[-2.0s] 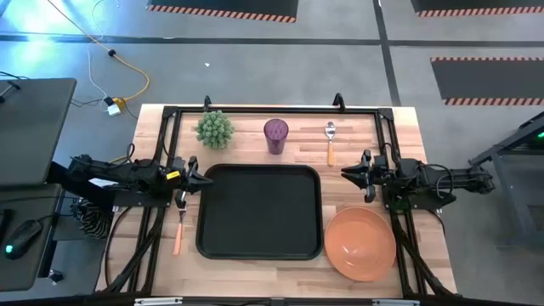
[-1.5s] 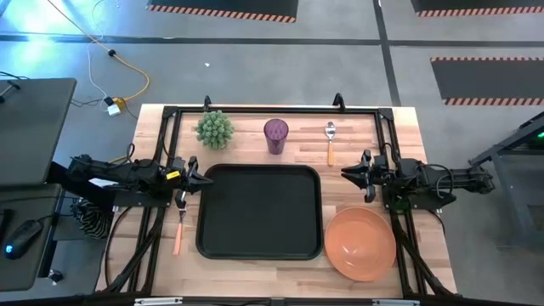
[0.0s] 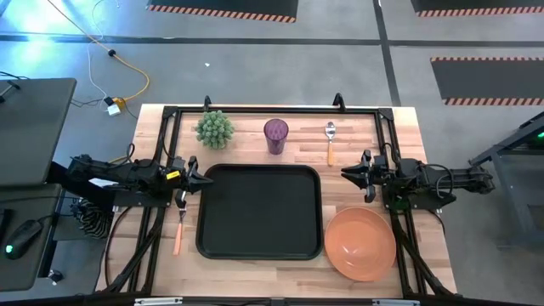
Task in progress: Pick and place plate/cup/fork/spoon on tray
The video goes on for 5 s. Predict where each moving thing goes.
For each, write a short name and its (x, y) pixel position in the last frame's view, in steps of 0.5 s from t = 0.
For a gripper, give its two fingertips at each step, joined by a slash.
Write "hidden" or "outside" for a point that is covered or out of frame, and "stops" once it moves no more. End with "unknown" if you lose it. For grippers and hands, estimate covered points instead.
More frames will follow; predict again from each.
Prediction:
robot's left gripper: (214, 183)/(214, 183) (212, 181)/(212, 181) (211, 176)/(211, 176) (211, 176)/(211, 177) (212, 170)/(211, 172) (209, 156)/(208, 159) (228, 136)/(229, 141) (252, 123)/(253, 128) (265, 114)/(266, 119) (274, 116)/(275, 124) (271, 131)/(270, 139)

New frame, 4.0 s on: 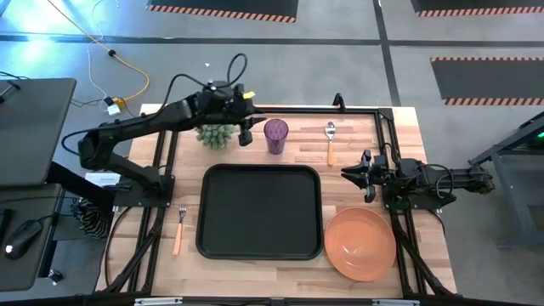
purple cup: (275, 136) (275, 136) (275, 136) (275, 136) (275, 137) (274, 136) (283, 138) (298, 149) (300, 168) (299, 175) (299, 180)
robot's left gripper: (265, 114)/(266, 119) (274, 116)/(275, 124) (271, 131)/(270, 139) (272, 136)/(272, 143) (272, 139)/(271, 146) (271, 142)/(271, 143) (281, 145)/(281, 146) (294, 163)/(294, 163) (293, 182)/(293, 182) (292, 185)/(292, 185) (291, 190)/(291, 190)
robot's right gripper: (341, 174)/(341, 170) (341, 174)/(341, 170) (341, 174)/(341, 170) (341, 174)/(341, 170) (341, 174)/(341, 170) (341, 174)/(341, 170) (341, 174)/(341, 170) (343, 165)/(343, 163) (352, 150)/(352, 148) stops

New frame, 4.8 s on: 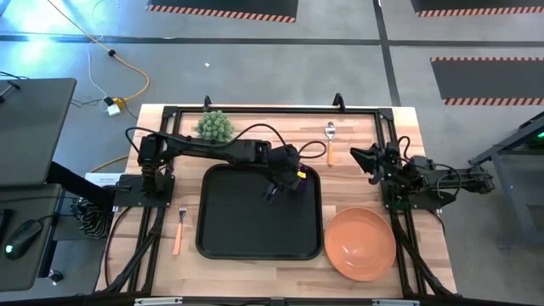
robot's left gripper: (292, 188)/(292, 188) (292, 190)/(291, 191) (293, 188)/(291, 191) (296, 187)/(292, 192) (296, 185)/(293, 191) (294, 185)/(291, 191) (297, 182)/(295, 188) (296, 168)/(294, 174) (283, 155)/(282, 162) (265, 155)/(266, 161) (257, 157)/(259, 164)
robot's right gripper: (351, 151)/(351, 149) (351, 151)/(351, 149) (351, 151)/(351, 149) (351, 151)/(351, 149) (351, 151)/(351, 149) (351, 152)/(351, 149) (351, 152)/(351, 149) (351, 154)/(350, 152) (356, 150)/(355, 148) (383, 137)/(382, 134) (377, 125)/(377, 122)

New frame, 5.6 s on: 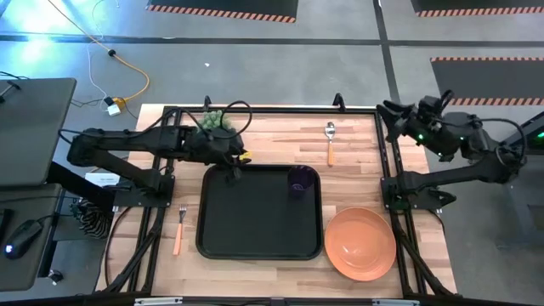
spoon with orange handle: (330, 144) (330, 144) (330, 144) (330, 144) (330, 144) (330, 144) (330, 144) (330, 144) (329, 144) (329, 140) (328, 132)
robot's right gripper: (374, 105)/(380, 102) (360, 111)/(369, 110) (341, 130)/(350, 130) (333, 138)/(342, 138) (330, 146)/(338, 144) (326, 147)/(334, 145) (326, 147)/(333, 145) (325, 147)/(330, 146) (327, 147)/(329, 147) (326, 143)/(328, 143) (325, 133)/(326, 133)

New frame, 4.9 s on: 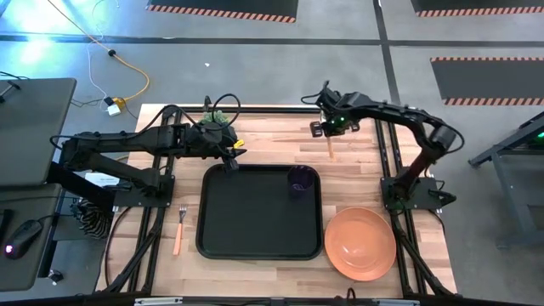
spoon with orange handle: (327, 134) (329, 125) (326, 120) (310, 127) (303, 139) (301, 157) (292, 178) (280, 195) (275, 207) (280, 218) (282, 223)
robot's left gripper: (243, 144)/(245, 150) (243, 144)/(245, 150) (243, 145)/(245, 151) (243, 146)/(245, 151) (243, 146)/(245, 151) (242, 147)/(246, 151) (242, 147)/(246, 151) (240, 142)/(244, 146) (235, 136)/(239, 140) stops
robot's right gripper: (325, 135)/(326, 135) (326, 126)/(328, 126) (321, 120)/(322, 120) (305, 125)/(306, 125) (299, 143)/(299, 143) (302, 161)/(302, 160) (291, 183)/(292, 181) (277, 199)/(279, 197) (271, 213)/(272, 212) (278, 221)/(280, 221) (278, 225)/(280, 225)

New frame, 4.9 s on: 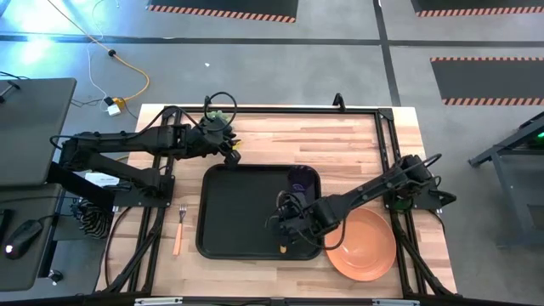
robot's left gripper: (235, 135)/(239, 140) (235, 135)/(239, 140) (235, 135)/(239, 140) (235, 136)/(239, 141) (234, 136)/(238, 141) (234, 136)/(238, 141) (234, 136)/(237, 141) (229, 133)/(232, 139) (230, 131)/(233, 136) (224, 122)/(232, 128) (243, 138)/(250, 140)
robot's right gripper: (280, 224)/(281, 224) (278, 223)/(279, 223) (278, 223)/(280, 223) (274, 221)/(275, 221) (274, 222)/(276, 222) (272, 221)/(277, 221) (264, 222)/(269, 222) (264, 205)/(269, 203) (273, 184)/(278, 182) (294, 167)/(299, 164) (329, 129)/(333, 125)

